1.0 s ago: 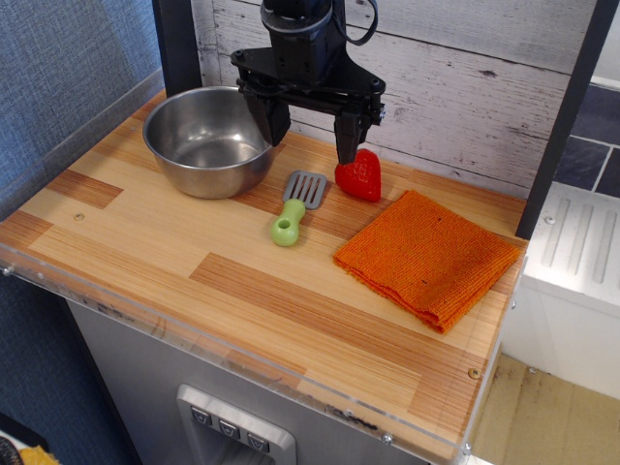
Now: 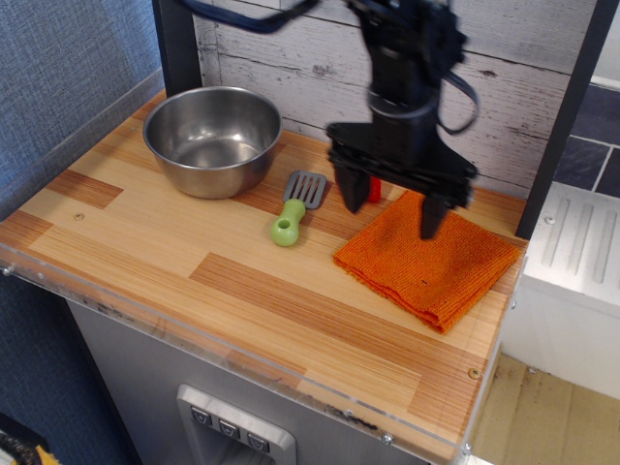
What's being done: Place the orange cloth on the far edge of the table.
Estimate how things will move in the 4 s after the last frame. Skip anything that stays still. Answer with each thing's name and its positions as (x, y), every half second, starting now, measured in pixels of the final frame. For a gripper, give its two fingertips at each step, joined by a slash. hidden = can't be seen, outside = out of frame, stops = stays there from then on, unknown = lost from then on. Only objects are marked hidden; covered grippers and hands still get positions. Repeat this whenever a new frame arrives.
orange cloth: (427, 258) (428, 258) (428, 260) (403, 293) (379, 325) (353, 339) (345, 341) (350, 339) (353, 337)
black robot gripper: (355, 212)/(427, 238) (373, 232)/(441, 260) (390, 248)/(453, 276) (364, 276)/(429, 308) (338, 304)/(405, 339) (310, 327)/(377, 363) (297, 313)/(370, 351) (307, 260)/(386, 294) (309, 209)/(395, 241)

